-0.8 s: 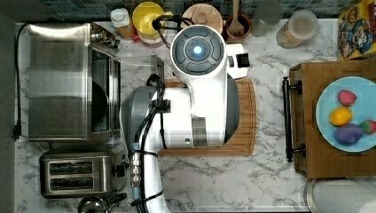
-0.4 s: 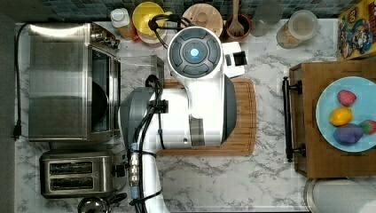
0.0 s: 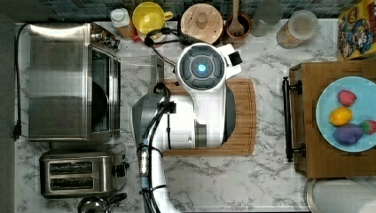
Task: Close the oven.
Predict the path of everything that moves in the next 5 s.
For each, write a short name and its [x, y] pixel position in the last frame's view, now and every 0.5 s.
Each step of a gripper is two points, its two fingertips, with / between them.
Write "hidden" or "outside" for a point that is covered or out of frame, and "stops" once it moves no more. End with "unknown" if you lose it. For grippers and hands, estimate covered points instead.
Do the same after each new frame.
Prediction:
gripper: [201, 79]/[195, 76] [189, 106]/[184, 105] [190, 106]/[186, 106] [181, 103]/[177, 104] [173, 103]/[170, 103] [175, 102]/[171, 102] [172, 104]/[168, 104] [167, 103]/[164, 103] [165, 103]/[161, 103] [164, 104]/[160, 103] [161, 101]/[157, 101]

